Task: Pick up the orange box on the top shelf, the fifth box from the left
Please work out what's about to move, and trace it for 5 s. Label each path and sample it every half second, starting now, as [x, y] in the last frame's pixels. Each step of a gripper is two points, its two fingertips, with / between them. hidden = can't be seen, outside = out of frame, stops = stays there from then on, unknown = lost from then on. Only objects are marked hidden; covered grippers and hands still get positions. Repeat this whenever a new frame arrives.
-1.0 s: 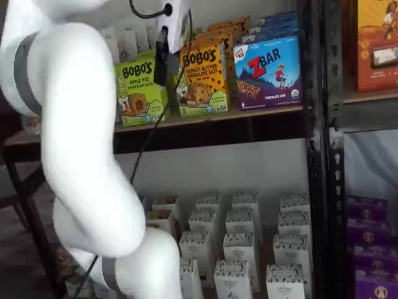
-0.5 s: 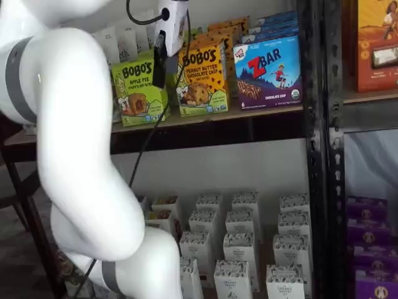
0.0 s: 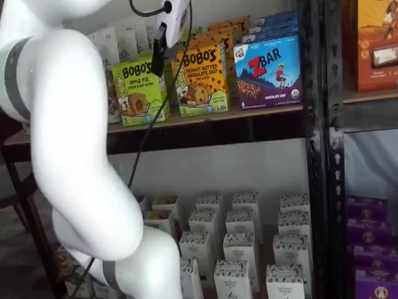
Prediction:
gripper: [158, 73]/[171, 59] [164, 61]/[177, 44] [169, 51]/[182, 33] [178, 51]/[190, 31] [187, 59]/[197, 38] [189, 66]/[198, 47] [188, 71]/[197, 55] [187, 74]/[196, 59] [189, 77]/[198, 61] [191, 77]/[197, 65] [191, 77]/[197, 65]

